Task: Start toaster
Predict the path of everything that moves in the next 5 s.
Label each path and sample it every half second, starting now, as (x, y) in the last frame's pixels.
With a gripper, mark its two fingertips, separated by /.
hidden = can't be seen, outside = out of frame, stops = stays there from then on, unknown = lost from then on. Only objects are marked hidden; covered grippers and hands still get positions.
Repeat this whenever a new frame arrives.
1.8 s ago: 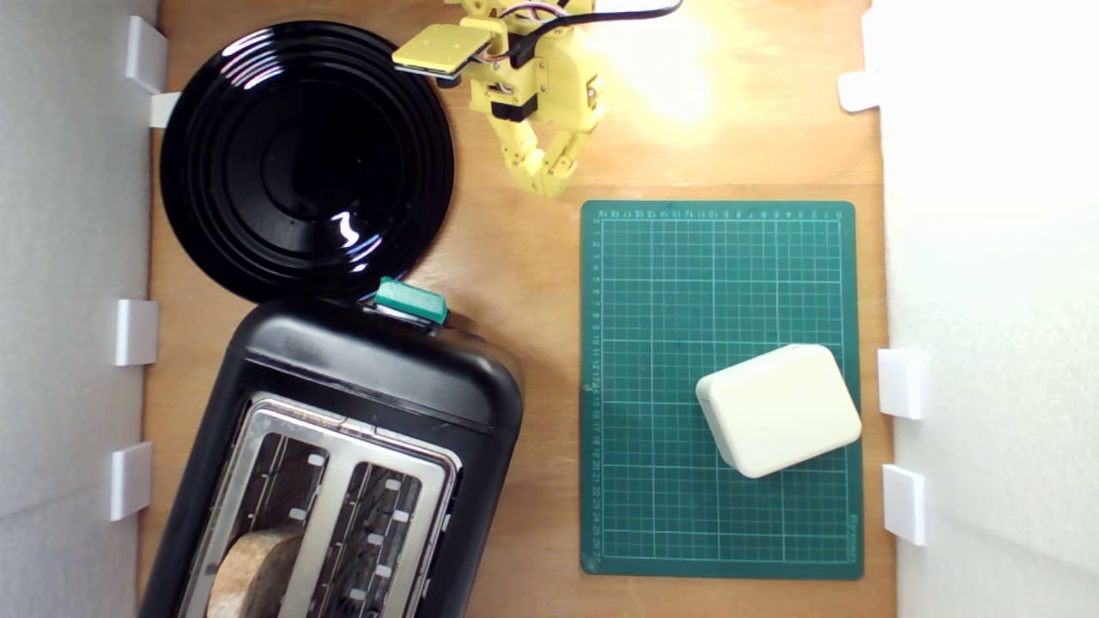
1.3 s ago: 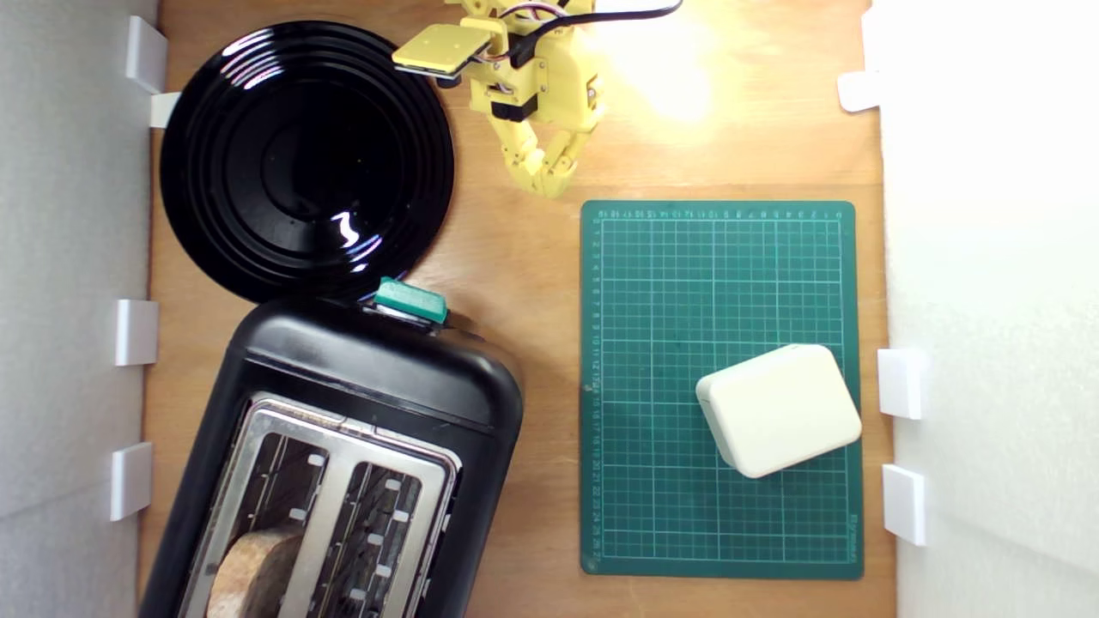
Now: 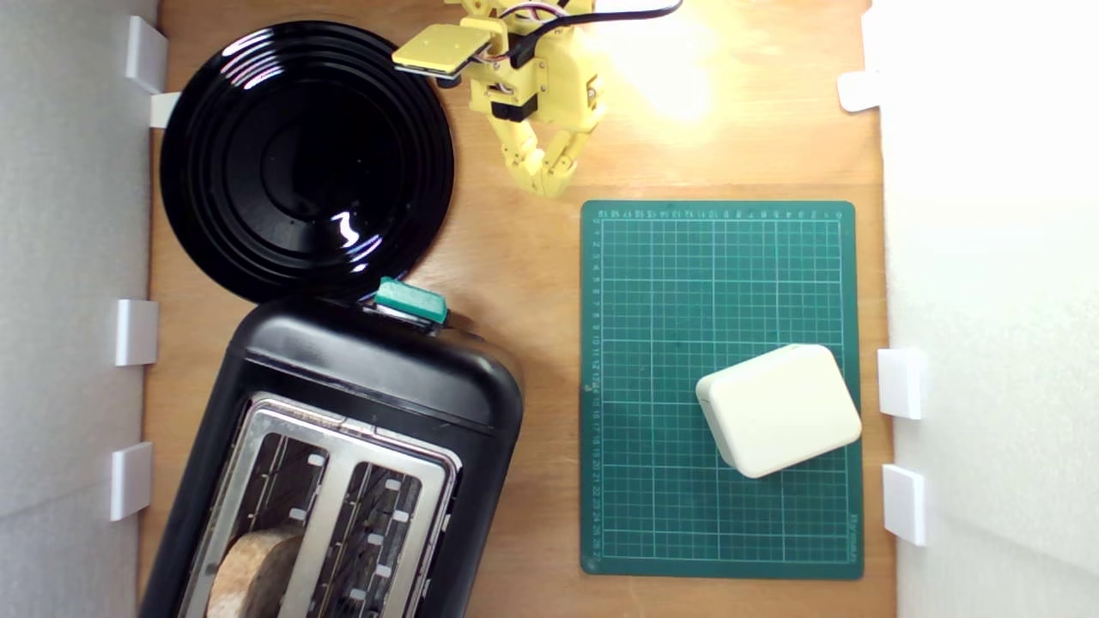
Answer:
slice of bread: (254, 575) (254, 575) (254, 575) (254, 575) (254, 575) (254, 575) (254, 575) (254, 575) (254, 575) (261, 573) (278, 570)
yellow robot gripper: (539, 192)/(551, 194) (539, 192)/(551, 194) (539, 192)/(551, 194) (525, 194)/(537, 196) (490, 186)/(502, 189) (444, 178)/(457, 182) (409, 199)/(423, 204) (403, 272)/(416, 277) (407, 303)/(420, 308) (410, 314)/(424, 319) (414, 312)/(428, 318)

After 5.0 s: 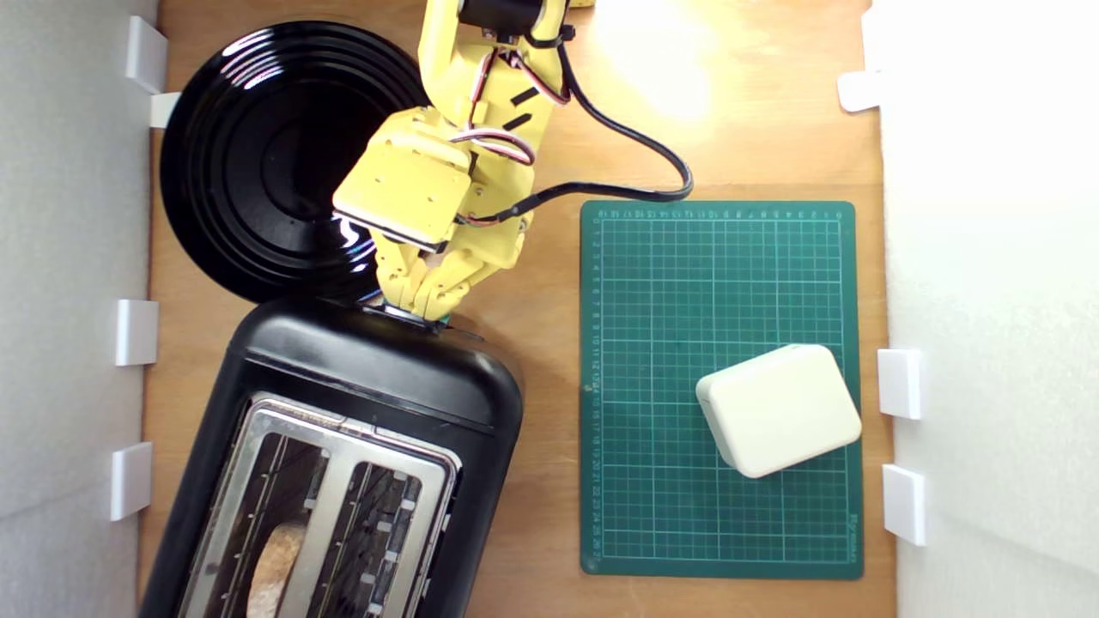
yellow robot gripper: (414, 312)/(428, 318) (417, 309)/(431, 314) (421, 310)/(433, 314) (423, 311)/(435, 314) (426, 310)/(438, 313) (427, 309)/(439, 313) (427, 310)/(439, 313) (426, 311)/(438, 314) (421, 293)/(433, 297) (422, 239)/(435, 244) (452, 162)/(466, 166)

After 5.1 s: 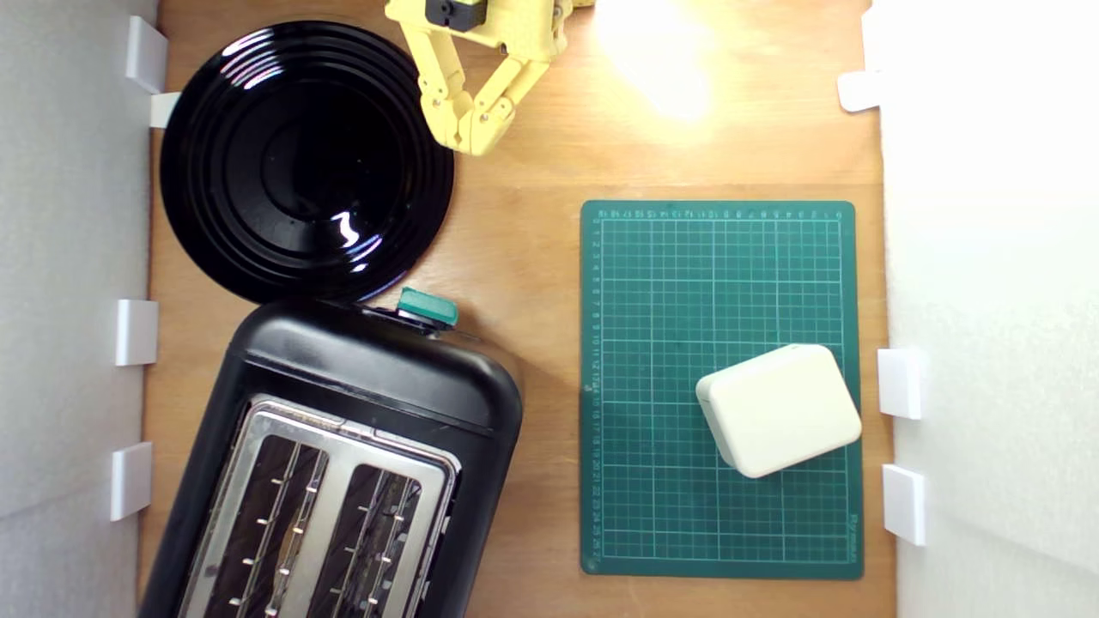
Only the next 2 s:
yellow robot gripper: (460, 149)/(474, 153) (488, 187)/(500, 189) (510, 194)/(522, 197) (538, 192)/(549, 194) (543, 192)/(555, 194)

